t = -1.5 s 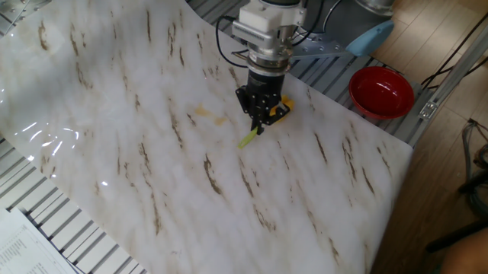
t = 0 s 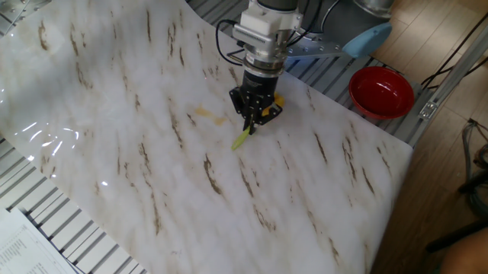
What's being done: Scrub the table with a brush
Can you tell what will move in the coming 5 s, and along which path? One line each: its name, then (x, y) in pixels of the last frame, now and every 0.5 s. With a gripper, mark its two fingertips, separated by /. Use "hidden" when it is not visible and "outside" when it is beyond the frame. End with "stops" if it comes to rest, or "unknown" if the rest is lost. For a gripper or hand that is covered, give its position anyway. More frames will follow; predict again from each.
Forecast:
yellow sponge brush with green handle: (258, 122) (246, 118) (234, 115) (219, 112) (210, 110) (219, 110) (236, 111) (244, 116) (239, 114) (233, 111) (233, 111)
gripper: (250, 131)/(250, 131) (240, 127)/(240, 127) (229, 124)/(228, 124) (216, 121)/(216, 121) (207, 118)/(207, 118) (214, 118)/(213, 118) (226, 119)/(226, 119) (237, 128)/(237, 128) (230, 123)/(229, 123) (226, 120)/(225, 120) (225, 120)/(225, 120)

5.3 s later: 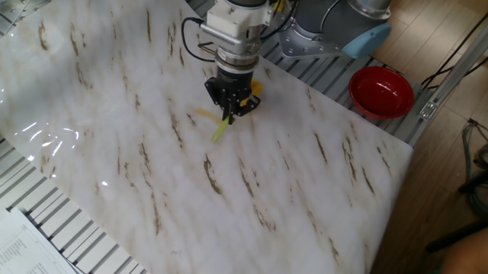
yellow sponge brush with green handle: (237, 111) (236, 111) (212, 102) (197, 99) (198, 103) (209, 110) (220, 116) (229, 123) (227, 122) (221, 114) (220, 111)
gripper: (230, 121)/(229, 121) (227, 121)/(226, 121) (206, 112)/(205, 112) (189, 108)/(188, 108) (187, 112)/(186, 112) (198, 118)/(197, 118) (211, 125)/(210, 125) (220, 131)/(220, 131) (220, 132)/(220, 132) (212, 124)/(211, 124) (213, 120)/(212, 120)

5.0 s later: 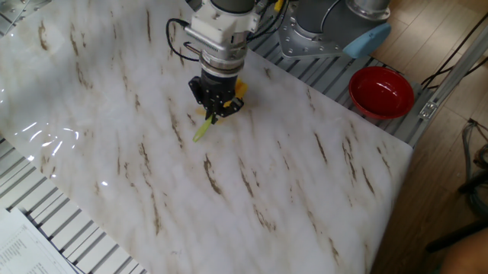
yellow sponge brush with green handle: (220, 111) (213, 113) (203, 127) (200, 132) (184, 130) (175, 129) (180, 131) (189, 134) (197, 137) (205, 145) (214, 157)
gripper: (213, 121)/(212, 120) (201, 125)/(200, 125) (191, 138)/(191, 137) (199, 142)/(198, 142) (175, 139)/(175, 139) (164, 137)/(164, 137) (171, 140)/(171, 140) (181, 144)/(181, 144) (189, 147)/(189, 147) (197, 156)/(197, 156) (205, 166)/(205, 166)

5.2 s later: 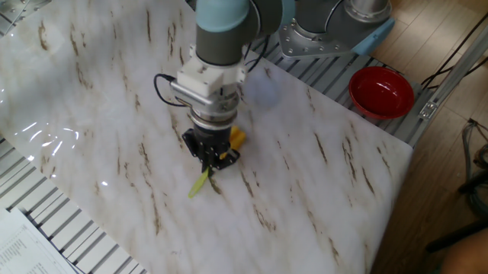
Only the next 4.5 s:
yellow sponge brush with green handle: (217, 162) (217, 176) (193, 175) (185, 157) (186, 138) (189, 135) (188, 140) (193, 133) (203, 139) (207, 165)
gripper: (209, 172)/(208, 171) (212, 186)/(212, 186) (189, 188)/(189, 188) (175, 166)/(174, 166) (178, 147)/(178, 147) (182, 143)/(182, 143) (179, 152)/(178, 152) (184, 142)/(184, 141) (200, 142)/(188, 135) (204, 146)/(190, 136)

